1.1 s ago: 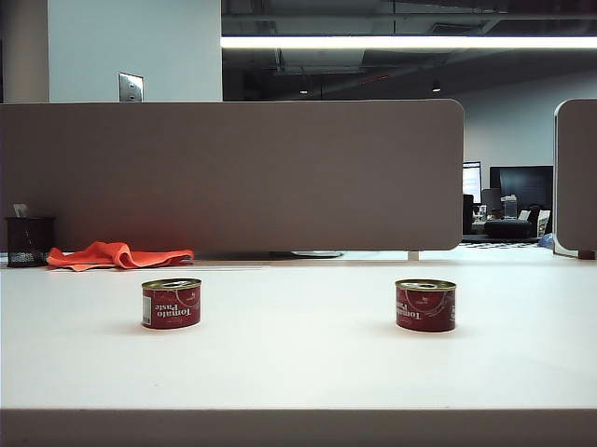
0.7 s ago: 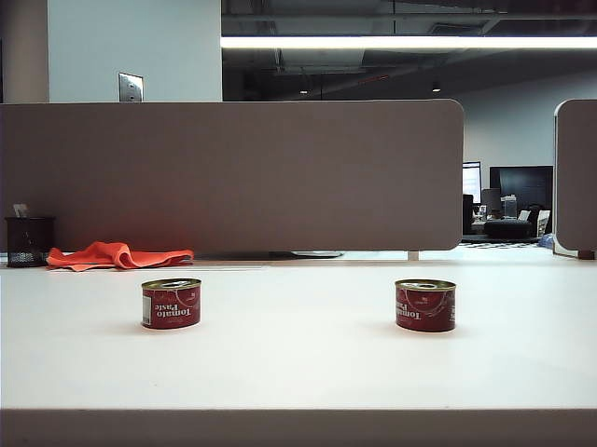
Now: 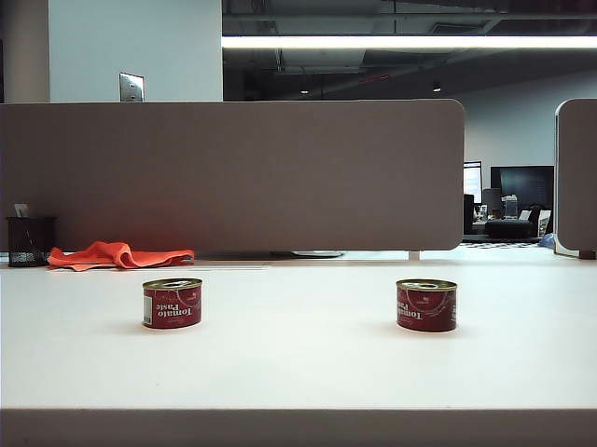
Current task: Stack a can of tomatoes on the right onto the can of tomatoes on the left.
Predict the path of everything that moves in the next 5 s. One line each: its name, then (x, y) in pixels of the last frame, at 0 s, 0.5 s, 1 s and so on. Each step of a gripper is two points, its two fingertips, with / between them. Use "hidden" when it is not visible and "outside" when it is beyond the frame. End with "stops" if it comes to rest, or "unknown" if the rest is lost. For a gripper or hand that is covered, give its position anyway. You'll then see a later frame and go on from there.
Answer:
red tomato paste can: (425, 305) (425, 305) (425, 305) (425, 305) (425, 305) (425, 305) (425, 305) (429, 305) (434, 303) (425, 290) (290, 212)
robot's left gripper: outside outside outside (86, 10)/(86, 10) (67, 36)/(67, 36) (65, 39)/(65, 39) (61, 43)/(61, 43) stops
robot's right gripper: outside outside (562, 14)/(562, 14) (456, 111)/(470, 113) (399, 171)/(463, 175) (390, 256)/(456, 259) (390, 290)/(459, 292) (402, 295)/(455, 296) (406, 294)/(451, 295) (404, 286)/(449, 288) (242, 151)/(284, 162)

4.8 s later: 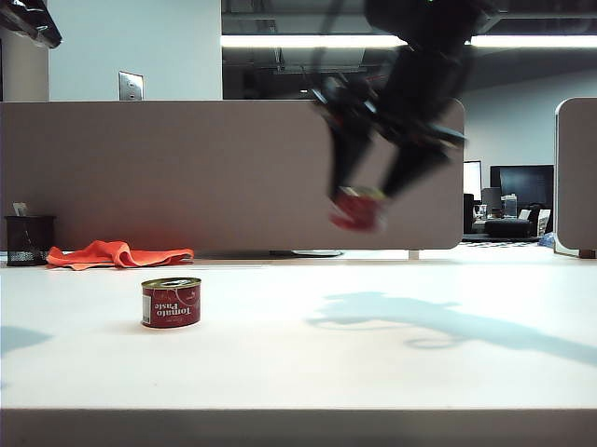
red tomato paste can: (358, 209) (184, 218) (181, 244) (174, 255) (170, 265) stops
robot's left gripper: (61, 43)/(61, 43) (62, 38)/(62, 38) outside outside outside outside outside outside outside outside outside
robot's right gripper: (335, 197)/(376, 204) (156, 203)/(203, 207) (152, 234)/(200, 237) (143, 246)/(192, 248) (137, 242)/(192, 246) (219, 57)/(258, 74) outside outside outside outside outside

